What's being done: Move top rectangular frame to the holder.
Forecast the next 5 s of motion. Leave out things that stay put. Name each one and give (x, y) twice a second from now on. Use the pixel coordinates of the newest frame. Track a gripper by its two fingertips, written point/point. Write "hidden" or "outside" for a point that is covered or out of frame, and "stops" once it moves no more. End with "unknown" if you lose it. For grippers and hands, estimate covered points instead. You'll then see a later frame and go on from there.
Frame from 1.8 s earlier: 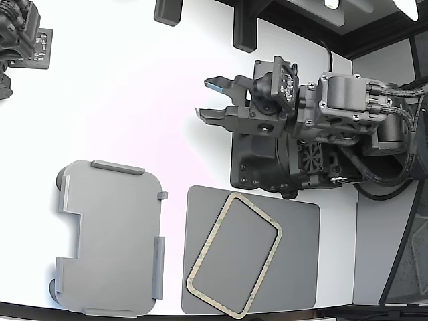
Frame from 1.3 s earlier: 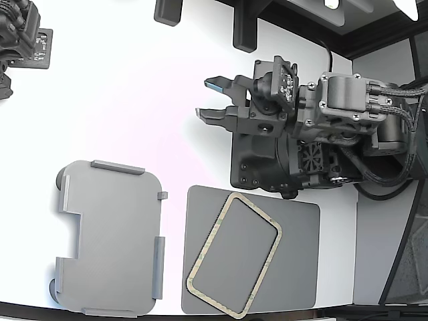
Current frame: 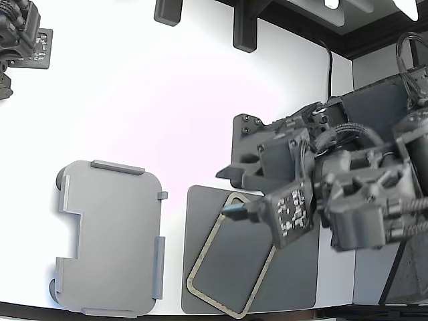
beige rectangular frame: (235, 255) (235, 255) (235, 255) (235, 255) (235, 255) (235, 255) (235, 255) (235, 255) (243, 264) (233, 293) (172, 305)
right gripper: (216, 176)/(222, 211) (212, 209)/(220, 239) (207, 242)/(218, 267) (201, 256)/(212, 276) (197, 251)/(208, 267) (194, 250)/(205, 265) (192, 251)/(203, 264) (197, 257)/(202, 262) (203, 261)/(207, 266) (196, 265)/(198, 271) (170, 253)/(169, 259)

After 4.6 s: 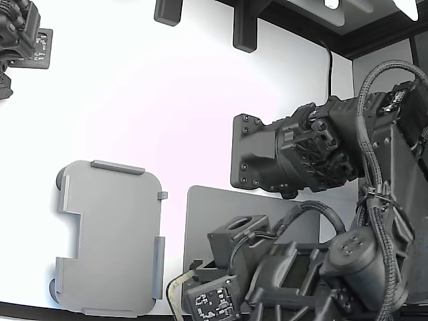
beige rectangular frame: (225, 305) (159, 306) (110, 261) (120, 247) (108, 240) stops
right gripper: (191, 266)/(193, 273) (165, 249)/(163, 256) (144, 230)/(140, 233) (157, 222)/(154, 225) (146, 217)/(142, 220) (150, 216)/(146, 219) (152, 215)/(148, 218) (151, 214)/(147, 217) (151, 214)/(147, 217) (151, 213)/(146, 217) (151, 206)/(138, 212)

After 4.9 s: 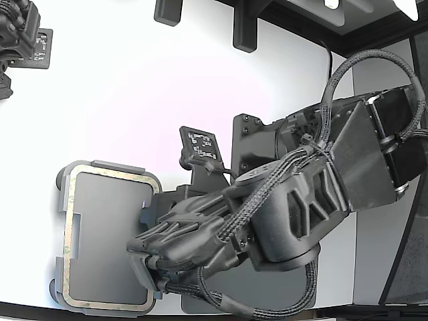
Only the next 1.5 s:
right gripper: (151, 211)/(140, 217) (152, 182)/(133, 195) (190, 93)/(177, 121) (205, 81)/(195, 112)

